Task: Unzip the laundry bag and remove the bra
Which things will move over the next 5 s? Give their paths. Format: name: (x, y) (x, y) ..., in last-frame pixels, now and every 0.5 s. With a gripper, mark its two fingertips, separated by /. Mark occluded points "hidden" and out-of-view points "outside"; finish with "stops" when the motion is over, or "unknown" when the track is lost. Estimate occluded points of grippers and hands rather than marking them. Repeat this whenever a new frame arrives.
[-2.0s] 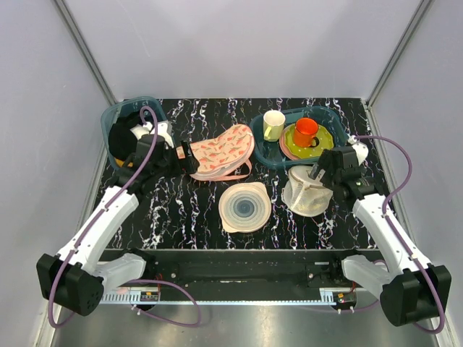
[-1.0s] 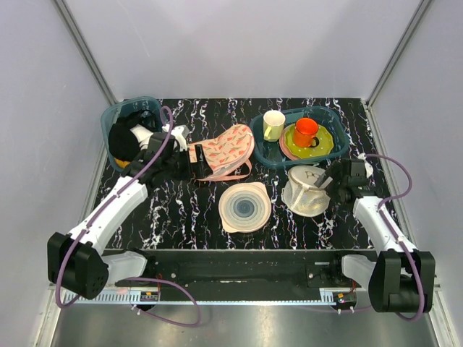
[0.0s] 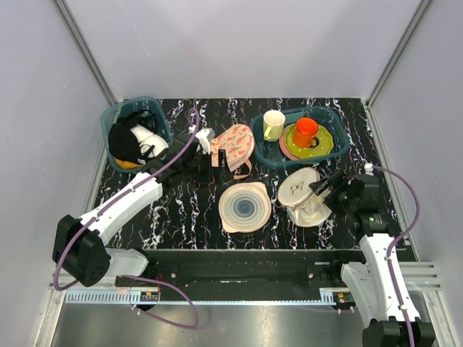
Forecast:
white mesh laundry bag: (305, 197) (306, 202) (305, 202) (304, 200) (299, 184) (291, 168) (291, 166) (288, 167) (267, 166) (257, 167) (252, 169)
robot's left gripper: (212, 176)/(233, 178) (225, 182)/(246, 186) (247, 192)/(268, 194) (256, 188)/(276, 190) (248, 189)/(267, 191) (248, 175)/(263, 169) (261, 177)/(269, 167) (269, 175)/(273, 167) (258, 163)/(258, 163) (251, 164)/(251, 164) (247, 166)/(247, 166)
robot's right gripper: (311, 186)/(324, 200) (321, 179)/(338, 194) (317, 190)/(328, 201) (320, 194)/(320, 194) (312, 171)/(312, 171) (306, 155)/(306, 155) (305, 153)/(305, 153) (304, 155)/(304, 155) (303, 176)/(311, 184) (279, 187)/(288, 191) (261, 186)/(272, 189)

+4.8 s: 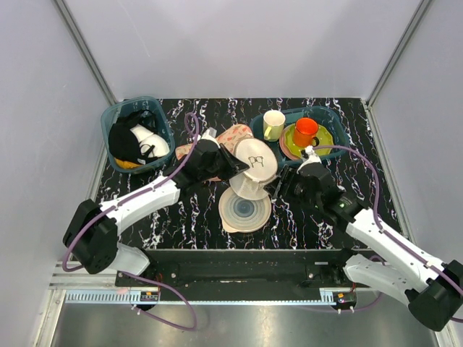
white mesh laundry bag: (253, 168) (251, 169) (249, 170) (252, 167) (278, 172) (298, 186) (301, 190) (301, 190) (295, 184) stops
robot's left gripper: (247, 166)/(247, 166) (247, 166)/(247, 166) (247, 166)/(247, 166) (245, 166)/(245, 166) (266, 167)/(266, 167) (276, 170)/(297, 168) (267, 180)/(285, 176) (285, 188)/(294, 184) (279, 175)/(279, 175) (272, 166)/(280, 165) (263, 184)/(281, 180)
robot's right gripper: (265, 188)/(276, 192) (256, 188)/(265, 190) (253, 185)/(260, 186) (267, 183)/(267, 183) (297, 186)/(297, 186) (303, 198)/(303, 198) (291, 197)/(291, 197) (291, 197)/(291, 197) (300, 199)/(300, 199) stops

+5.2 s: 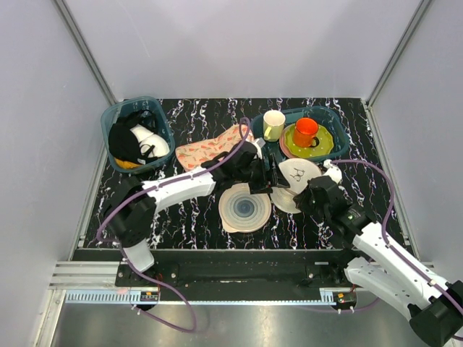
white mesh laundry bag: (296, 186) (295, 182) (287, 177) (295, 178) (291, 185) (289, 182) (286, 174) (292, 179) (305, 191) stops
robot's left gripper: (273, 190)/(288, 185) (290, 180)/(290, 180) (268, 172)/(268, 172) (277, 166)/(289, 165) (269, 168)/(288, 165) (289, 182)/(289, 182) (267, 162)/(267, 162) (291, 165)/(291, 164) (265, 167)/(282, 165) (282, 186)/(296, 182) (289, 178)/(289, 178)
robot's right gripper: (296, 198)/(296, 198) (296, 198)/(296, 198) (295, 194)/(295, 194) (300, 190)/(300, 190) (295, 196)/(295, 196) (293, 195)/(293, 195) (298, 190)/(298, 190) (305, 193)/(305, 193) (295, 195)/(295, 195) stops

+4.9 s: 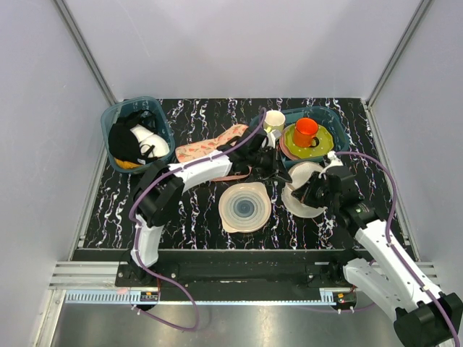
white mesh laundry bag: (305, 190) (288, 178) (284, 176) (285, 180) (286, 186) (287, 189) stops
robot's left gripper: (291, 180)/(291, 180) (263, 163)/(263, 163) (261, 168)/(261, 168) (263, 173)/(263, 173) (268, 183)/(278, 183) (258, 176)/(267, 174) (267, 180)/(270, 179) (267, 183)/(271, 182) (267, 179)/(270, 179) (269, 179)/(269, 179) (273, 180)/(273, 180)
robot's right gripper: (294, 193)/(294, 193) (297, 193)/(297, 193) (306, 189)/(306, 189) (307, 174)/(329, 182) (297, 181)/(312, 187) (291, 176)/(306, 184) (288, 172)/(303, 180) (287, 172)/(302, 180) (286, 171)/(302, 180) (286, 171)/(301, 180) (280, 170)/(293, 178)

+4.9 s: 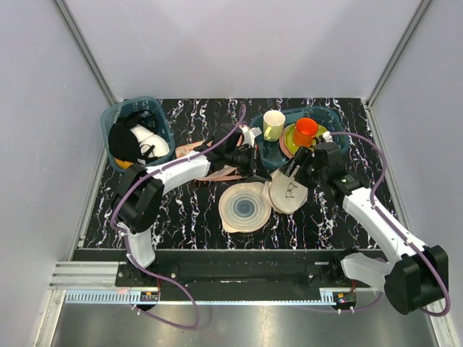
white mesh laundry bag: (287, 190) (287, 192) (287, 189) (290, 187) (293, 186) (295, 184) (295, 184) (297, 185) (294, 186) stops
robot's left gripper: (272, 179)/(272, 179) (274, 181)/(274, 181) (274, 181)/(274, 181) (268, 176)/(268, 176) (246, 180)/(263, 176) (273, 155)/(291, 157) (279, 184)/(292, 185) (279, 194)/(292, 197) (283, 183)/(295, 186) (277, 183)/(287, 186) (279, 190)/(280, 190)
robot's right gripper: (281, 170)/(295, 178) (281, 173)/(289, 178) (290, 179)/(293, 181) (312, 188)/(312, 188) (323, 189)/(323, 189) (326, 183)/(326, 183) (327, 182)/(327, 182) (333, 180)/(333, 180) (325, 185)/(325, 185) stops

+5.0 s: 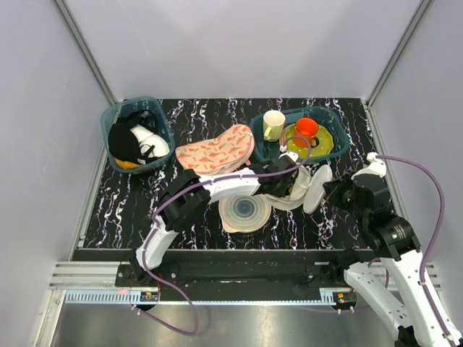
white mesh laundry bag: (294, 188) (293, 188) (290, 189) (281, 181) (299, 197) (291, 193) (278, 186) (277, 188) (279, 188) (296, 182) (315, 184)
yellow bra with black straps: (284, 185) (287, 182) (290, 175) (290, 160) (301, 194) (289, 188) (266, 171) (272, 157) (252, 159) (186, 135) (153, 130)
robot's left gripper: (279, 190)/(280, 191) (282, 175)/(282, 175) (287, 167)/(287, 167) (295, 149)/(295, 149) (310, 188)/(310, 188) (308, 157)/(308, 157) (285, 132)/(285, 132) (281, 116)/(281, 116) (247, 77)/(247, 77) (169, 66)/(169, 66) (133, 78)/(133, 78)
robot's right gripper: (325, 185)/(325, 185) (322, 186)/(322, 186) (318, 192)/(318, 192) (319, 192)/(319, 192) (321, 185)/(321, 185) (315, 197)/(315, 197) (315, 198)/(315, 198) (313, 201)/(313, 201) (315, 198)/(315, 198) (340, 179)/(340, 179) (343, 179)/(343, 179)

